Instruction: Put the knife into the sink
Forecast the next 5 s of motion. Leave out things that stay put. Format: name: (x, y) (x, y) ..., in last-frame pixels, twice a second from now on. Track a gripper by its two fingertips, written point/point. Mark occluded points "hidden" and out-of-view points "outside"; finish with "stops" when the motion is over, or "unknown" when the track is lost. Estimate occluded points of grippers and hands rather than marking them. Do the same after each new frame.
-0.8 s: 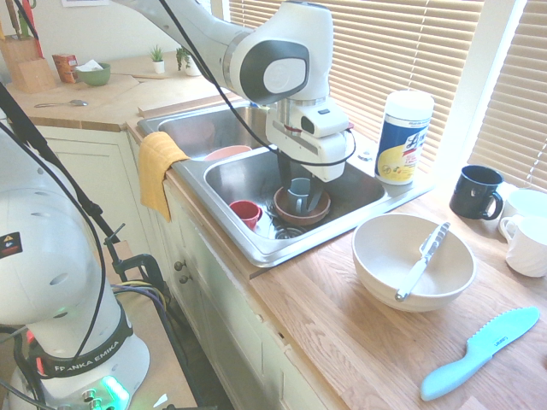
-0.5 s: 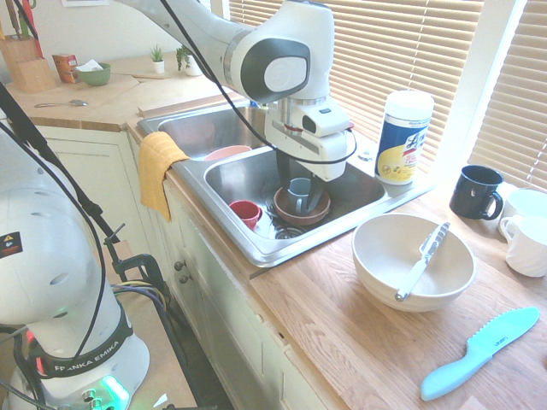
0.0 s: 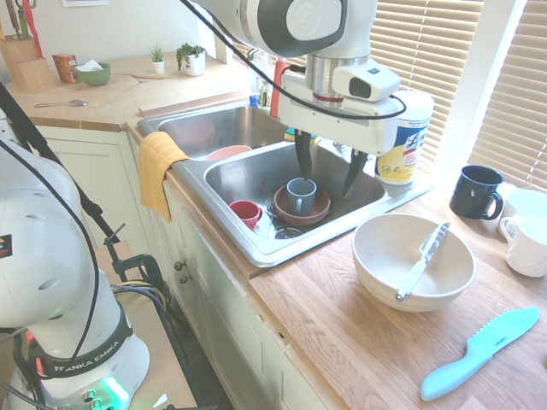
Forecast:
white-handled patterned knife: (424, 261) (424, 261) (424, 261) (424, 261) (424, 261) (423, 246) (422, 231) (373, 182) (325, 151) (310, 183) (308, 212)
robot gripper with black fingers: (306, 180)/(344, 197) (359, 220)/(408, 244) (374, 240)/(416, 261) (387, 257)/(421, 276) (400, 275)/(426, 290) (403, 262)/(423, 274) (406, 249)/(420, 258) (361, 194)/(371, 201) (316, 157)/(322, 164) (298, 189)/(303, 196) (295, 219)/(300, 226)

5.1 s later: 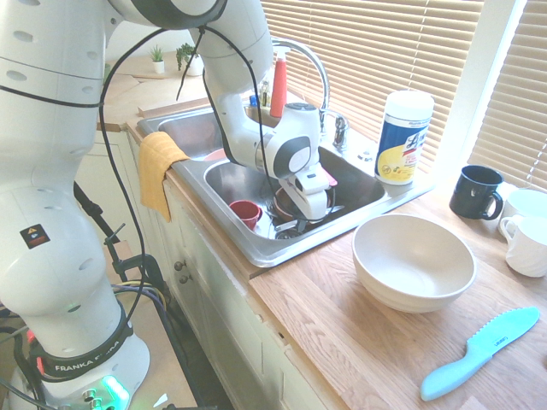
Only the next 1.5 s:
white-handled patterned knife: (309, 219) (311, 228) (310, 232) (310, 234)
robot gripper with black fingers: (297, 225)/(301, 232) (298, 232)/(303, 240) (292, 230)/(304, 245) (290, 224)/(306, 244)

